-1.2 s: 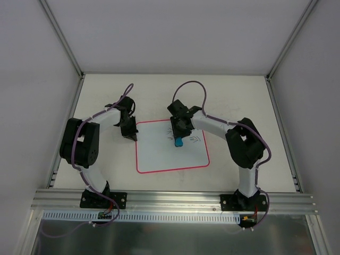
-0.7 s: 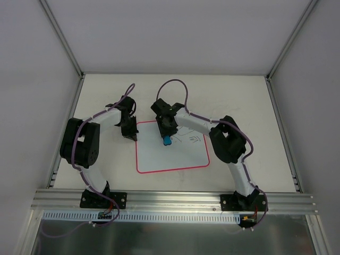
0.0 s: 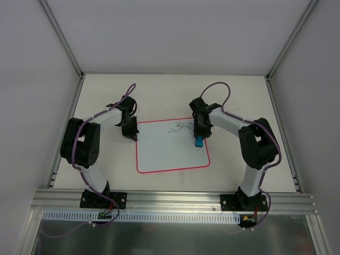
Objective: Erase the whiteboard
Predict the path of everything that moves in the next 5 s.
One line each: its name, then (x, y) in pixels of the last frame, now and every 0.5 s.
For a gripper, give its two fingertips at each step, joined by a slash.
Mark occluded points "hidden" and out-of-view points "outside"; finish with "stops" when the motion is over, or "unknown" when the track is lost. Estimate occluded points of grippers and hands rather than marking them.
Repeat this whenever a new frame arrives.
red-framed whiteboard: (172, 145) (171, 145) (172, 145) (172, 148) (171, 154) stops
blue eraser: (199, 140) (174, 146) (191, 145) (201, 145) (198, 148) (187, 142) (171, 139) (176, 140) (197, 140) (186, 144) (164, 150)
robot's right gripper: (198, 138)/(202, 139) (166, 146)/(170, 145) (189, 141)/(193, 141) (202, 142)/(206, 143) (199, 156)/(204, 156) (187, 135)/(191, 134) (168, 136)/(172, 135) (165, 137)/(169, 137) (200, 137)/(204, 138) (179, 140)/(183, 139) (162, 148)/(166, 147)

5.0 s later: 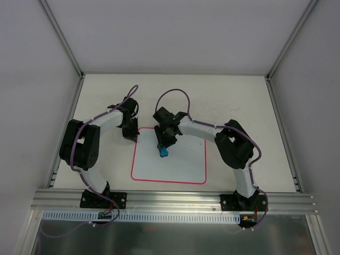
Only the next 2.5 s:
blue eraser: (163, 150) (196, 145) (216, 145) (234, 141) stops
robot's left gripper: (136, 141)/(137, 141) (137, 141)/(137, 141) (137, 141)/(138, 141) (137, 141)/(138, 141) (130, 138)/(141, 137) (108, 95)/(129, 92)
robot's right gripper: (162, 148)/(166, 147) (203, 142)/(207, 144) (215, 142)/(219, 143) (235, 140)/(239, 142) (230, 136)/(246, 144) (256, 88)/(279, 95)

